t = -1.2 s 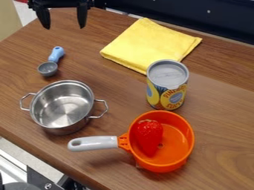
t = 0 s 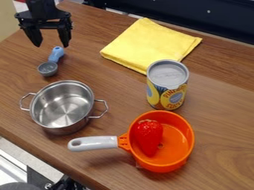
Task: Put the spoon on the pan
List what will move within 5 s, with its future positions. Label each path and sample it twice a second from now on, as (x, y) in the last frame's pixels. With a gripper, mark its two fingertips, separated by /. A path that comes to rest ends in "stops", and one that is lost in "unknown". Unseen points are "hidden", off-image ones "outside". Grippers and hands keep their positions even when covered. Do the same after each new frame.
gray spoon with blue handle: (51, 62) (51, 62) (51, 62) (51, 61) (48, 54) (86, 75) (123, 95) (161, 116) (168, 126) (168, 133) (168, 140)
black robot gripper: (38, 46)/(66, 47) (38, 53)/(66, 54) (40, 59)/(66, 60) (47, 59)/(62, 60) (44, 54)/(58, 55) (78, 72)/(95, 73) (111, 90)/(133, 91) (145, 108)/(170, 109) (147, 103)/(178, 104) (140, 93)/(178, 92) (133, 82)/(179, 80)

